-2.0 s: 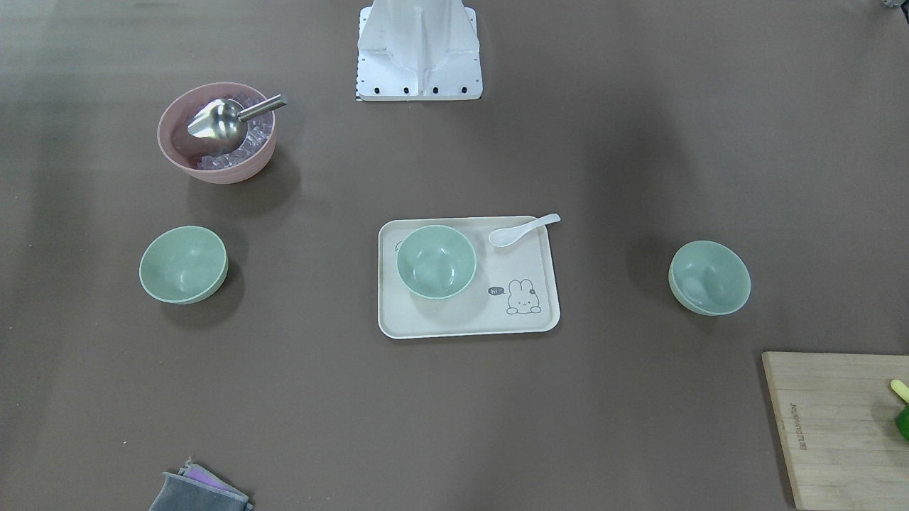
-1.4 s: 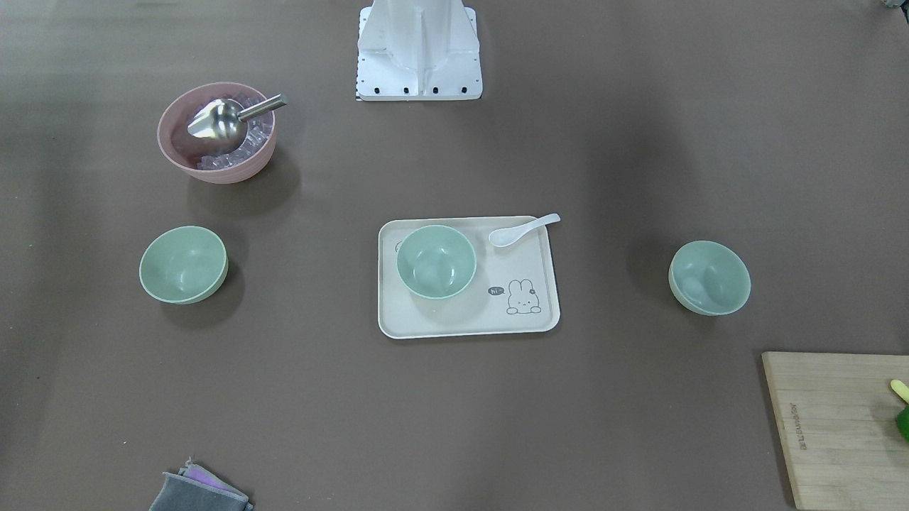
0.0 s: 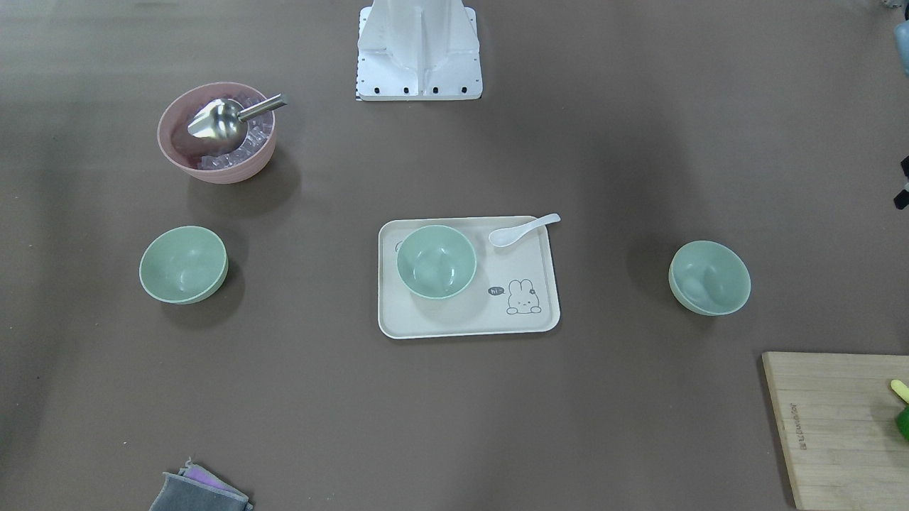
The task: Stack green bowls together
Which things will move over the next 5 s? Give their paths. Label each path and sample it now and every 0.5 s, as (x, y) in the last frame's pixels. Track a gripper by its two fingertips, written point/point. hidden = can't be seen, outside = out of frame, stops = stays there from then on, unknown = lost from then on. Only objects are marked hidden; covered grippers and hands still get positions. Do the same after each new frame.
green bowl: (709, 278) (709, 278) (709, 278) (709, 278) (709, 278) (708, 278) (708, 278) (707, 278) (706, 277) (702, 275) (636, 259)
robot's left gripper: outside/(861, 217) (849, 261)/(794, 243) (799, 267)/(748, 259) (778, 277)/(731, 271) (755, 288)/(720, 281) (744, 286)/(726, 282) (744, 284)/(727, 281) (744, 285)/(730, 282) (742, 285)/(735, 283) (741, 285)/(739, 284) (726, 267)/(723, 266)
robot's right gripper: outside (32, 213)/outside (68, 223)/(4, 227) stops

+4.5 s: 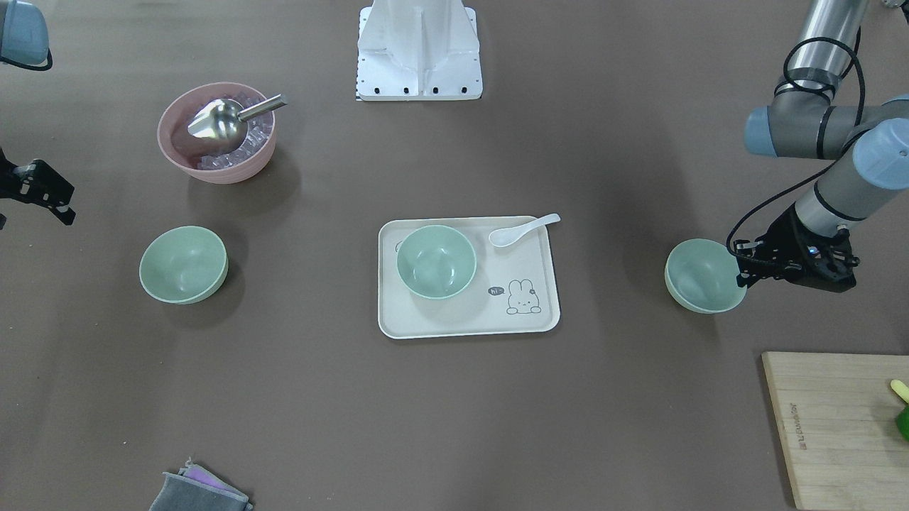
green bowl: (704, 275) (638, 260) (572, 244) (505, 228) (449, 231) (436, 236) (434, 242) (433, 247) (432, 253) stops
robot's left gripper: (741, 285)/(739, 284) (727, 268)/(724, 268) (640, 242)/(637, 242) (534, 225)/(532, 225) (482, 223)/(480, 223) (475, 233)/(472, 233) (474, 236)/(472, 236) (472, 241)/(470, 241) (472, 245)/(469, 246) (471, 254)/(468, 254) (471, 257)/(469, 257)
robot's right gripper: (70, 222)/(7, 227) (74, 223)/(11, 229) (81, 222)/(19, 229) (98, 216)/(38, 226) (106, 211)/(47, 221) stops

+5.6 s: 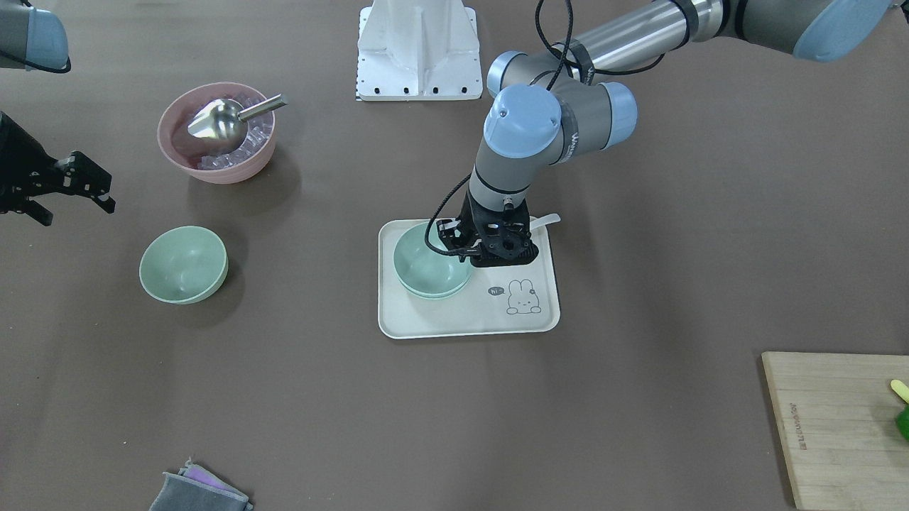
robot's left gripper: (474, 256)/(465, 256) (498, 250)/(449, 250) (579, 241)/(521, 236) (778, 255)/(713, 240) (896, 234)/(831, 228) (908, 230)/(844, 225) stops
robot's right gripper: (112, 211)/(54, 223) (112, 212)/(53, 223) (102, 227)/(38, 237) (106, 242)/(40, 251) (122, 270)/(61, 272) (161, 268)/(112, 265) (166, 263)/(135, 261) (157, 260)/(139, 259) (156, 259)/(143, 258) stops

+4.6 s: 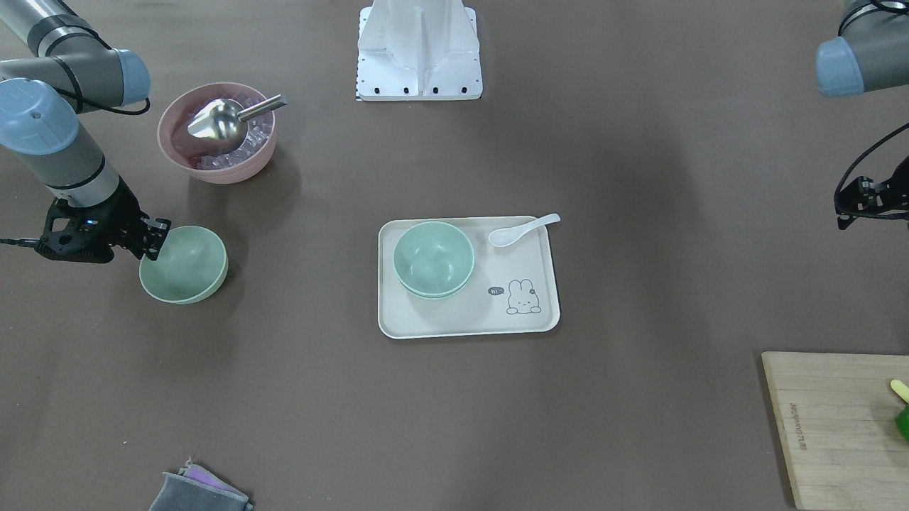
green bowl: (183, 264) (191, 260) (202, 255) (281, 241) (360, 227) (418, 231) (440, 243) (437, 244) stops
robot's right gripper: (157, 259)/(145, 258) (155, 259)/(149, 258) (164, 257)/(161, 257) (221, 260)/(218, 259) (316, 234)/(313, 234) (389, 236)/(386, 236) (402, 246)/(399, 246) (397, 246)/(394, 246) stops

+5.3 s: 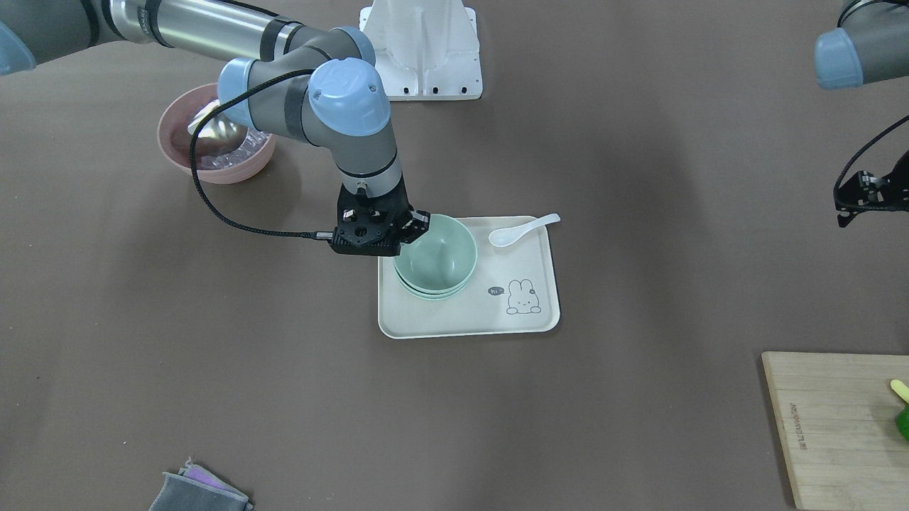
robot's left gripper: outside/(843, 224) outside/(843, 224) (908, 230)/(842, 224) (908, 230)/(842, 224) (908, 229)/(842, 223) (902, 211)/(841, 207) outside/(895, 184) outside outside outside outside
robot's right gripper: (398, 257)/(395, 257) (397, 256)/(395, 256) (395, 256)/(392, 256) (407, 256)/(392, 255) (420, 248)/(368, 247) (342, 278)/(287, 274) (186, 288)/(121, 288) (30, 242)/outside outside outside outside

